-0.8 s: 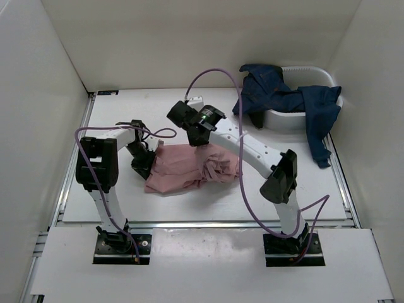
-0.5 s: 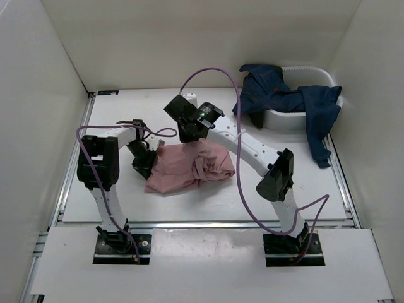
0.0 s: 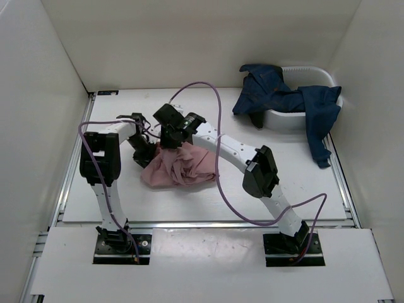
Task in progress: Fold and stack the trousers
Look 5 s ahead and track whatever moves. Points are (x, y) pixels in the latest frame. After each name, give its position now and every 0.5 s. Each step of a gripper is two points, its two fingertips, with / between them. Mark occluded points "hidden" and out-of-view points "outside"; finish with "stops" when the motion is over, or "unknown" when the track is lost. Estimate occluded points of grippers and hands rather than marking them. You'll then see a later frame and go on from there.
pink trousers: (181, 165) (177, 160) (177, 158) (174, 162) (172, 163) (169, 163) (191, 165) (203, 165) stops
robot's left gripper: (151, 172)/(151, 172) (138, 162)/(143, 162) (123, 125)/(133, 128) (150, 175)/(157, 179) (143, 162)/(154, 169) (126, 160)/(138, 164) (121, 160)/(134, 164) (115, 158)/(130, 162) (102, 147)/(121, 150) (97, 148)/(118, 151) unknown
robot's right gripper: (163, 147)/(163, 147) (136, 148)/(156, 149) (196, 131)/(201, 131) (205, 165)/(205, 165) (202, 160)/(218, 165) (199, 166)/(205, 168) (223, 173)/(223, 173) (254, 151)/(272, 159) (292, 140)/(316, 151) (293, 143)/(317, 154) unknown

